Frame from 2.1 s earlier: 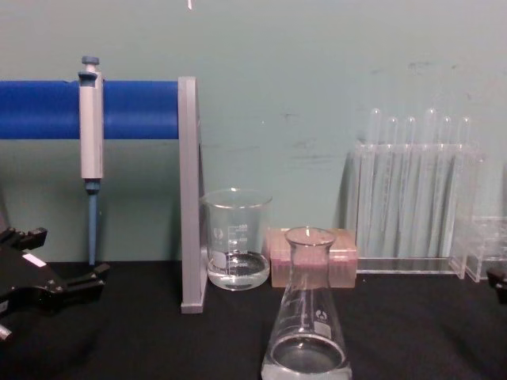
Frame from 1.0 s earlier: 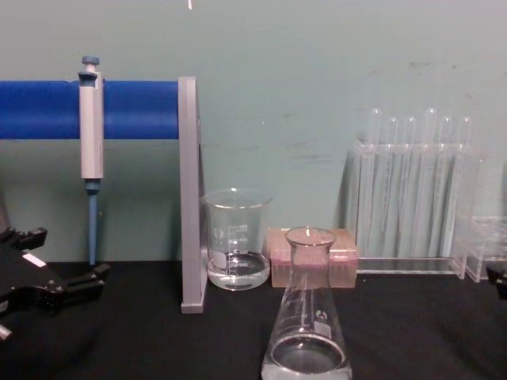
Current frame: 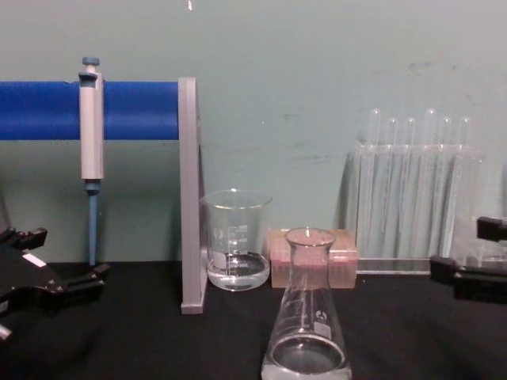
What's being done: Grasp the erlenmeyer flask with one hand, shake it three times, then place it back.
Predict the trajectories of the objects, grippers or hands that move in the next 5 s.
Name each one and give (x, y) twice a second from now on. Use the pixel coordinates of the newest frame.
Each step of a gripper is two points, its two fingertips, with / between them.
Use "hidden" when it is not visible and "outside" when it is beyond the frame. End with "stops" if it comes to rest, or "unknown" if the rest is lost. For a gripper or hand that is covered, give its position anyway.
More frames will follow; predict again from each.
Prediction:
robot's right gripper: (435, 264)/(481, 225) (395, 261)/(437, 221) (362, 264)/(402, 224) (335, 269)/(374, 230) (316, 270)/(354, 232) (298, 274)/(336, 236) (285, 276)/(322, 238) (280, 274)/(318, 236) (281, 274)/(318, 237) (282, 271)/(315, 239) (290, 263)/(308, 246)

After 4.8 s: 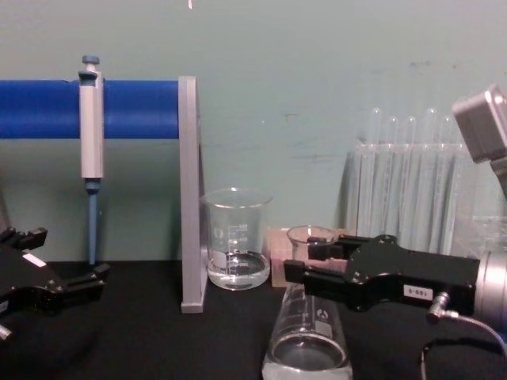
glass erlenmeyer flask: (308, 316) (311, 313) (313, 310) (335, 263) (361, 229) (375, 221) (373, 222) (350, 234) (332, 244) (330, 244) (360, 226)
robot's right gripper: (288, 265)/(309, 244) (290, 263)/(308, 246) (293, 260)/(311, 244) (315, 203)/(335, 192) (351, 154)/(374, 145) (361, 152)/(384, 143) (360, 153)/(383, 143) (334, 158)/(355, 145) (307, 168)/(326, 152) (308, 166)/(326, 150) (339, 151)/(360, 139)

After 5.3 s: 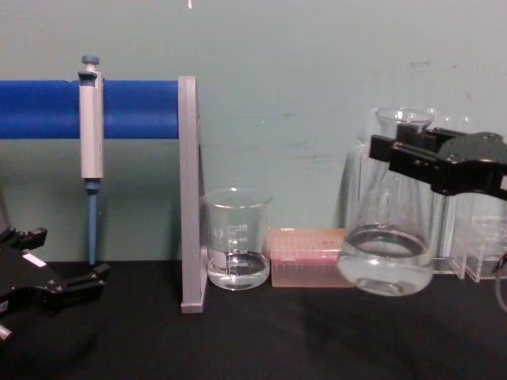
glass erlenmeyer flask: (391, 211) (443, 202) (449, 201) (415, 211) (360, 234) (349, 236) (352, 234) (416, 215) (473, 199) (476, 199) (436, 207)
robot's right gripper: (375, 142)/(397, 132) (430, 137)/(455, 130) (437, 136)/(462, 129) (403, 142)/(427, 133) (346, 156)/(366, 144) (319, 165)/(337, 151) (329, 152)/(349, 140) (393, 130)/(418, 123) (464, 133)/(493, 128) (472, 132)/(502, 127) (424, 140)/(451, 134)

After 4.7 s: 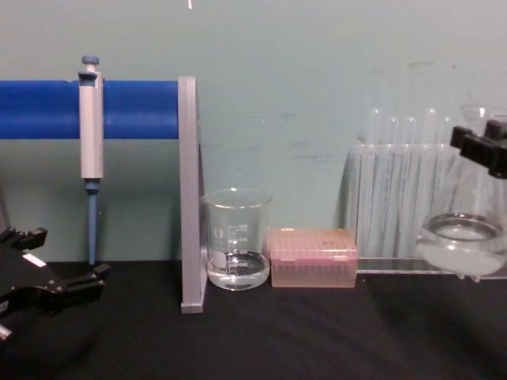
glass erlenmeyer flask: (471, 199) (413, 212) (382, 221) (357, 229) (355, 227) (355, 235) (352, 258) (344, 279) (334, 295) (328, 304) (323, 311)
robot's right gripper: (460, 133)/(489, 128) (399, 144)/(425, 137) (348, 150)/(372, 141) (339, 153)/(362, 142) (339, 153)/(362, 143) (339, 161)/(361, 151) (336, 189)/(357, 178) (324, 213)/(344, 200) (313, 231)/(333, 216) (305, 244)/(324, 229) (299, 254)/(319, 239)

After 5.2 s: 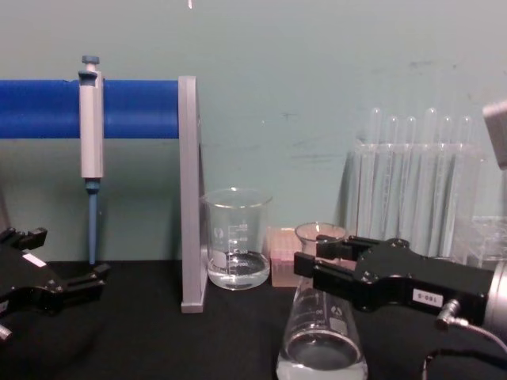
robot's right gripper: (298, 256)/(317, 241) (297, 260)/(316, 245) (298, 261)/(317, 246) (298, 261)/(317, 247) (295, 265)/(319, 246) (288, 272)/(328, 240) (288, 272)/(328, 240) (303, 269)/(343, 237) (354, 275)/(391, 242) (430, 246)/(479, 224) (436, 256)/(491, 238)

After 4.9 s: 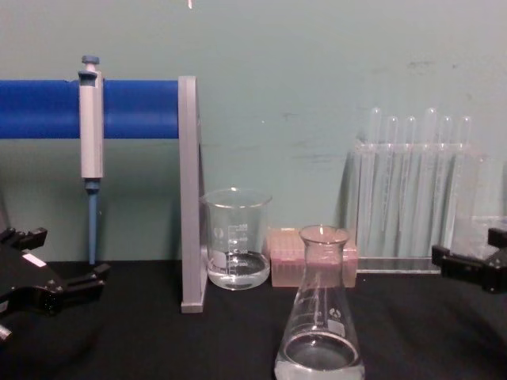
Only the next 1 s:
robot's right gripper: (437, 251)/(492, 233) (432, 261)/(487, 243) (432, 261)/(486, 243)

